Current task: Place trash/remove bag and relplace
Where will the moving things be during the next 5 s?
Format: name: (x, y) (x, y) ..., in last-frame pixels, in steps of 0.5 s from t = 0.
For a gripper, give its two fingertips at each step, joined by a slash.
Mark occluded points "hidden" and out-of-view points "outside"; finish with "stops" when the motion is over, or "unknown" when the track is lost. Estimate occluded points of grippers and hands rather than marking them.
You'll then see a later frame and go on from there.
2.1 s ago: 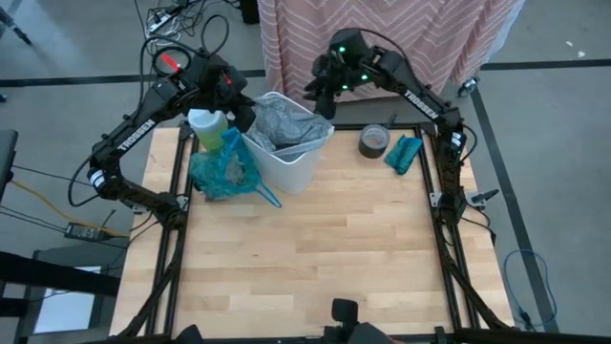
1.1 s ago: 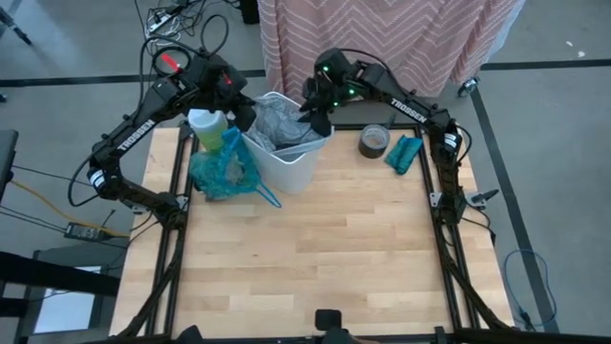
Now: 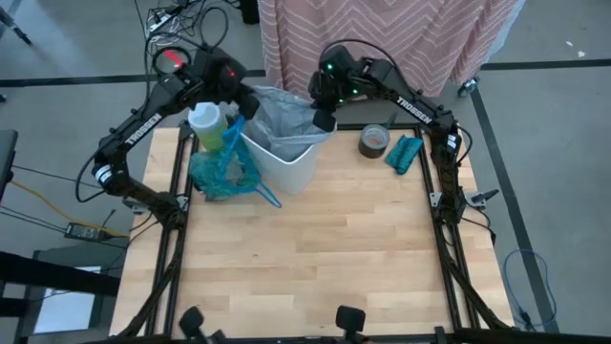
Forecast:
white plastic bin: (283, 146) (283, 146) (283, 146) (283, 146) (282, 149) (281, 153) (280, 158) stops
gray trash bag: (287, 121) (289, 120) (287, 119) (291, 124) (287, 129) (285, 131) (283, 134) (284, 138) stops
robot's left gripper: (252, 91)/(252, 92) (261, 89)/(261, 89) (259, 82)/(259, 82) (264, 96)/(264, 96) (260, 113)/(260, 113) (255, 122)/(255, 123) (252, 115)/(252, 115) (247, 104)/(247, 105) (250, 122)/(252, 125) (247, 106)/(252, 116) (241, 97)/(248, 108)
robot's right gripper: (312, 107)/(312, 107) (321, 106)/(321, 106) (321, 110)/(321, 110) (331, 114)/(331, 114) (328, 126)/(328, 126) (329, 138)/(330, 135) (329, 137)/(332, 129) (328, 135)/(331, 125) stops

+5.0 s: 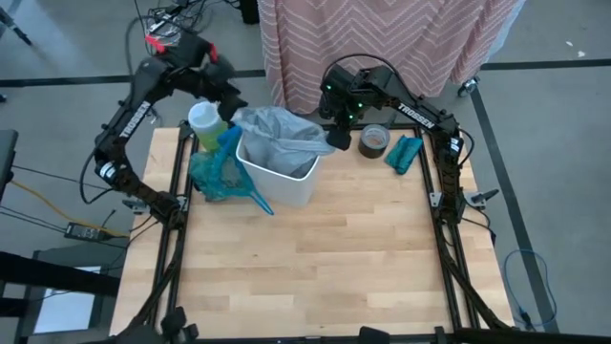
robot's left gripper: (241, 97)/(248, 108) (232, 80)/(240, 93) (205, 107)/(212, 119) (223, 124)/(224, 125) (225, 177)/(225, 177) (215, 192)/(216, 193) (197, 165)/(197, 165) (224, 112)/(226, 115) (260, 121)/(260, 125) (248, 118)/(248, 125) (259, 131)/(257, 141)
robot's right gripper: (332, 136)/(335, 124) (330, 129)/(334, 116) (333, 125)/(337, 111) (329, 125)/(334, 111) (329, 126)/(335, 113) (329, 127)/(335, 114) (330, 127)/(335, 113) (331, 128)/(335, 113) (320, 141)/(321, 125) (317, 152)/(316, 133) (315, 157)/(314, 137)

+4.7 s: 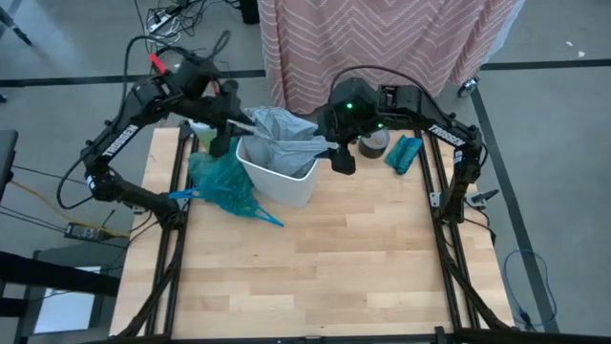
robot's left gripper: (254, 123)/(253, 132) (259, 130)/(257, 140) (264, 133)/(261, 142) (261, 133)/(259, 142) (260, 131)/(258, 140) (259, 129)/(257, 139) (260, 133)/(260, 134) (251, 133)/(251, 133) (243, 141)/(243, 141) (242, 147)/(242, 147) (239, 154)/(239, 154)
robot's right gripper: (316, 157)/(315, 137) (315, 159)/(313, 139) (312, 155)/(311, 136) (313, 153)/(312, 137) (307, 156)/(307, 142) (307, 149)/(307, 147) (306, 152)/(306, 152) (307, 151)/(307, 151) (306, 163)/(306, 163) (307, 168)/(307, 168) (307, 174)/(307, 174)

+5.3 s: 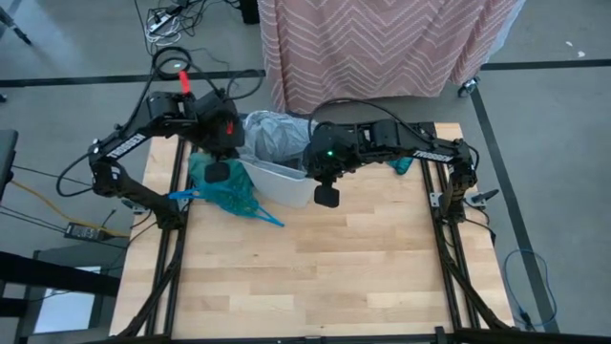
robot's left gripper: (239, 157)/(239, 157) (237, 160)/(237, 160) (234, 165)/(234, 165) (229, 153)/(229, 153) (234, 138)/(234, 139) (245, 136)/(245, 137) (237, 140)/(238, 141) stops
robot's right gripper: (307, 177)/(307, 177) (307, 181)/(307, 181) (308, 190)/(308, 190) (313, 185)/(313, 185) (316, 178)/(316, 178) (330, 168)/(331, 164) (309, 149)/(314, 139) (305, 143)/(311, 130) (308, 137)/(308, 135) (317, 131)/(317, 131) (325, 132)/(325, 132)

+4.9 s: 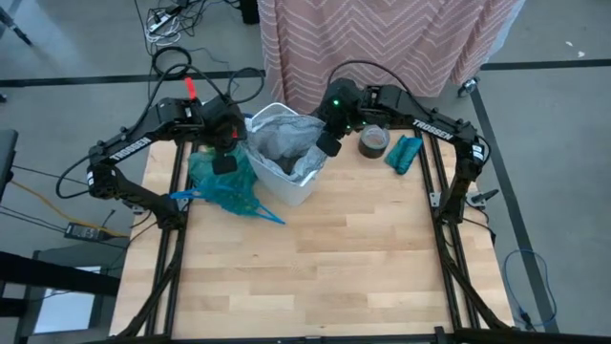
robot's right gripper: (324, 129)/(324, 129) (316, 143)/(316, 143) (308, 144)/(311, 139) (314, 141)/(316, 136) (301, 103)/(303, 94) (292, 111)/(292, 102) (281, 120)/(281, 112) (281, 114)/(280, 111) (280, 121)/(280, 110) (280, 127)/(279, 119) (279, 111)/(279, 111)

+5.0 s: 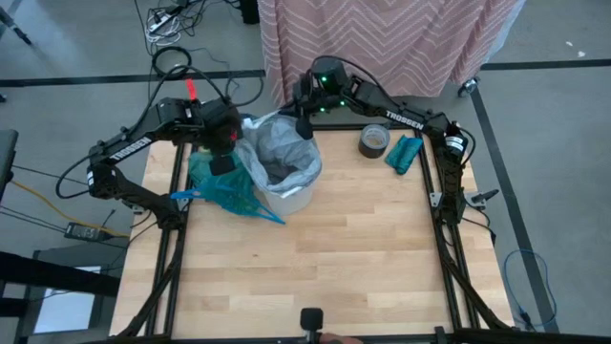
gray trash bag: (279, 153) (280, 148) (275, 149) (281, 150) (286, 149) (289, 147) stops
robot's left gripper: (232, 142)/(232, 143) (236, 136)/(237, 137) (230, 136)/(230, 137) (241, 148)/(241, 148) (246, 146)/(246, 147) (252, 137)/(253, 137) (252, 136)/(253, 137) (251, 134)/(251, 135) stops
robot's right gripper: (279, 111)/(279, 111) (288, 100)/(288, 100) (287, 107)/(287, 107) (291, 116)/(291, 116) (295, 102)/(296, 100) (293, 97)/(295, 91) (297, 111)/(299, 104) (299, 107)/(300, 103) (299, 102)/(299, 102) (302, 106)/(302, 106) (308, 91)/(308, 91)

